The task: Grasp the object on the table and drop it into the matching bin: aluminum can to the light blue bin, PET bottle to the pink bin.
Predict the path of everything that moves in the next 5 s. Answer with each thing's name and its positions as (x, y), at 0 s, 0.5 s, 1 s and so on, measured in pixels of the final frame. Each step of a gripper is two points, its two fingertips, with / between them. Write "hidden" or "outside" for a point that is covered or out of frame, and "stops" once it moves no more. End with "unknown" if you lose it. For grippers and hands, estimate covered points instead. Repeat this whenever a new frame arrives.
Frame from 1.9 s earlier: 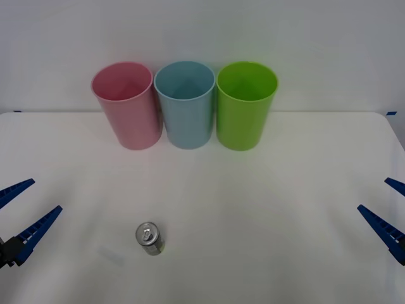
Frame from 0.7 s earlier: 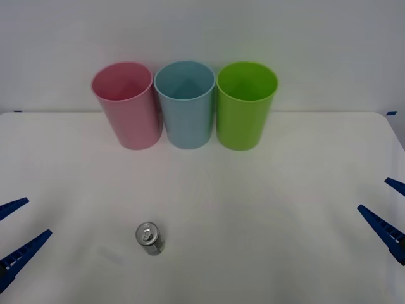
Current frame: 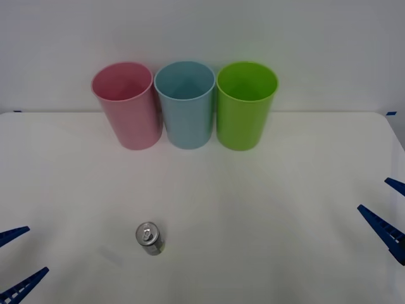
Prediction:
aluminum can: (150, 239) (150, 239) (150, 239) (150, 239) (150, 239) (150, 239) (150, 239) (150, 239) (149, 238) (145, 236) (128, 237)
robot's left gripper: (45, 268)/(27, 230) (64, 289)/(49, 248) (95, 287)/(78, 245) (119, 275)/(99, 235) (135, 267)/(117, 229) (155, 258)/(136, 222) (164, 253)/(145, 217) (168, 251)/(150, 216) (165, 245)/(152, 221) (158, 233)/(157, 230) (146, 235)/(144, 232)

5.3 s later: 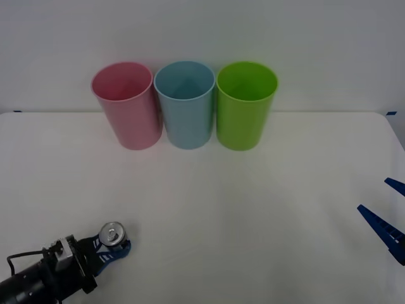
aluminum can: (115, 238) (76, 237) (63, 209) (75, 158) (98, 105) (123, 67) (147, 43) (168, 32) (177, 27) (180, 24) (182, 25)
robot's left gripper: (130, 236)/(128, 234) (91, 232)/(90, 229) (76, 205)/(74, 203) (89, 155)/(87, 153) (112, 96)/(110, 94) (136, 63)/(134, 61) (160, 39)/(158, 38) (179, 28)/(177, 27) (188, 23)/(185, 22) (187, 23)/(185, 22) (202, 28)/(176, 16)

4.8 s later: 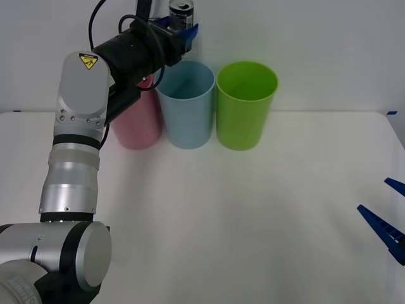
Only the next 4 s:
robot's left gripper: (195, 25)/(180, 18) (207, 30)/(172, 14) (205, 36)/(171, 21) (180, 48)/(150, 34) (142, 77)/(115, 60) (100, 108)/(77, 88) (70, 148)/(48, 123) (32, 190)/(11, 157) outside

